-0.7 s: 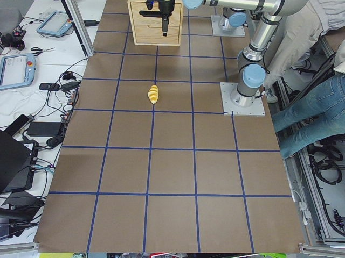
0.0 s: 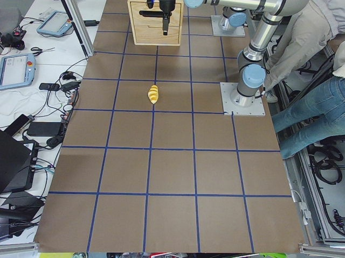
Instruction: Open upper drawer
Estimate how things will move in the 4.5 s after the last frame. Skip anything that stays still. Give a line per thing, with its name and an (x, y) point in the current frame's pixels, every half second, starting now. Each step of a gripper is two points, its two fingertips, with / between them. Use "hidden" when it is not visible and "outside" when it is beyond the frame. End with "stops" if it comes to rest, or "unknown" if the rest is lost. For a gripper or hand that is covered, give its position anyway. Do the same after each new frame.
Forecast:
wooden drawer with black handle: (155, 9) (155, 9) (155, 9) (155, 9) (155, 9) (155, 9) (155, 13) (154, 20) (154, 26) (154, 28)
robot gripper: (165, 35)/(165, 33) (162, 32)/(162, 31) (158, 30)/(158, 28) (154, 28)/(155, 26) (155, 27)/(156, 26) (155, 28)/(156, 27) (152, 33)/(153, 31) (151, 42)/(151, 40) (150, 48)/(150, 46) (149, 51)/(149, 49)

